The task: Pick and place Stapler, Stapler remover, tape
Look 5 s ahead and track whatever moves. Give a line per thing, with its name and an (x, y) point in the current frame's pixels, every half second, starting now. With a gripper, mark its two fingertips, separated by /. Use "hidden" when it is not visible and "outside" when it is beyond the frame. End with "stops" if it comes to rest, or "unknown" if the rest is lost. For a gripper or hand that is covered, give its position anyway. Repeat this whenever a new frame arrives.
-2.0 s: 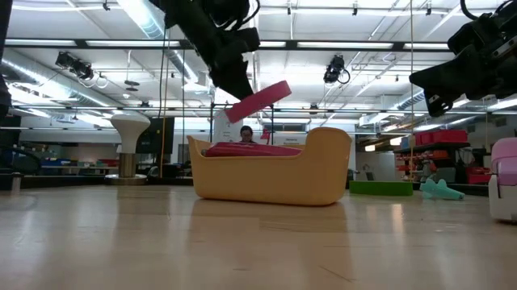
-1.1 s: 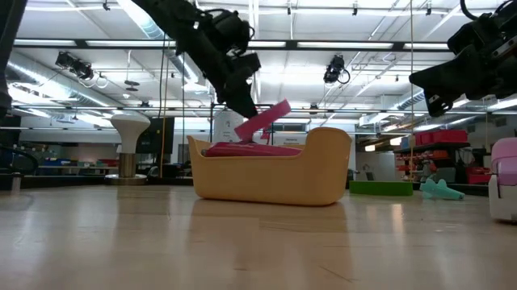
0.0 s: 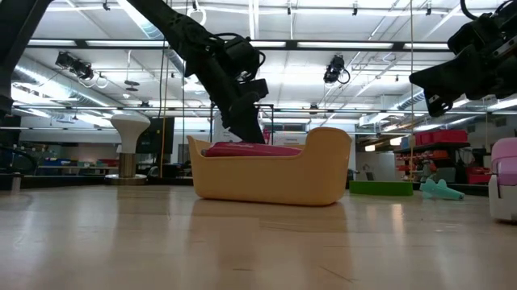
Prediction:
robot's left gripper: (258, 146)/(262, 145) (263, 131)/(270, 129) (272, 118)/(277, 116) (274, 112)/(279, 108) (268, 92)/(270, 89) (268, 89)/(268, 89) (270, 72)/(270, 72) (243, 68)/(243, 68) (194, 62)/(194, 62) (190, 54)/(190, 54) (162, 64)/(162, 64)

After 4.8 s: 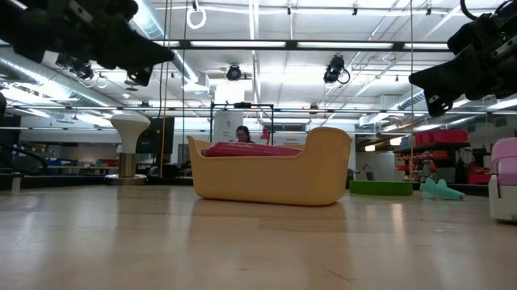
robot's left gripper: (173, 55)/(173, 55) (152, 74)/(152, 74) (147, 76)/(147, 76) (139, 80)/(139, 80) (131, 91)/(131, 91) (133, 76)/(133, 76) (134, 74)/(134, 74) (132, 73)/(132, 73) (133, 70)/(131, 68) stops

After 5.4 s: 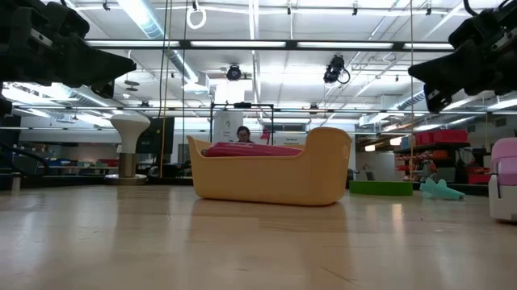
robot's right gripper: (409, 73)/(409, 73) (401, 59)/(400, 60) (402, 48)/(402, 49) (407, 16)/(407, 17) outside outside outside outside outside outside outside

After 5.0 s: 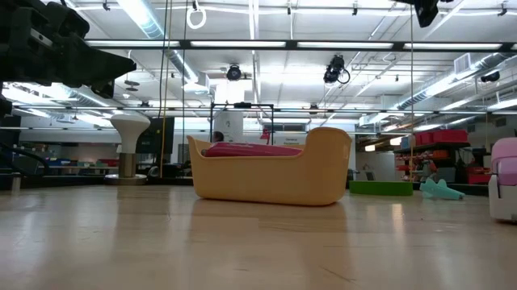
robot's right gripper: outside (376, 34)/(376, 35) (369, 75)/(369, 75) (374, 95)/(374, 95) (383, 122)/(383, 122) (387, 142)/(386, 140) (385, 156)/(379, 155) (384, 169)/(379, 167) (383, 183)/(380, 179) (385, 191)/(381, 186) (386, 193)/(383, 188)

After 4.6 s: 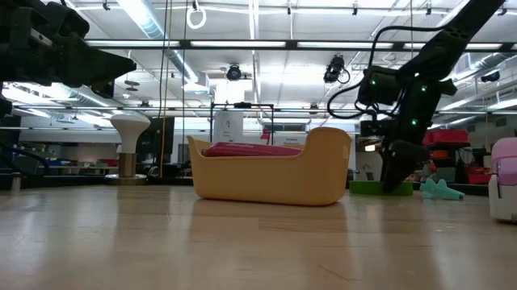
green tape roll: (381, 188) (383, 188) (386, 188) (387, 188) (363, 156) (338, 121) (318, 100) (309, 98) (293, 112) (280, 127) (271, 139)
robot's right gripper: (386, 192)/(382, 187) (386, 192)/(383, 188) (385, 191)/(383, 189) (384, 191)/(383, 189) (359, 160)/(359, 159) (334, 118)/(334, 118) (327, 100)/(322, 100) (324, 100)/(318, 99) (299, 94)/(294, 95) (292, 134)/(287, 135) (282, 140)/(278, 140)

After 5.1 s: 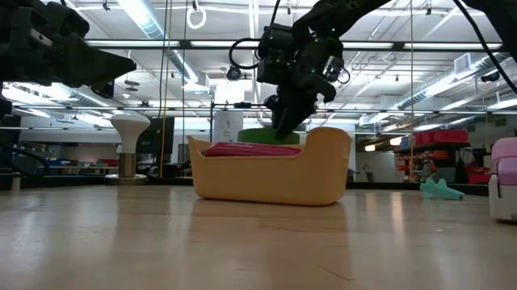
robot's right gripper: (280, 138)/(276, 139) (281, 139)/(275, 140) (281, 137)/(273, 138) (286, 143)/(277, 144) (289, 153)/(280, 154) (285, 155)/(281, 154) (285, 146)/(281, 144) (285, 111)/(281, 111) (289, 88)/(282, 90) (297, 75)/(283, 79) (350, 87)/(325, 89)

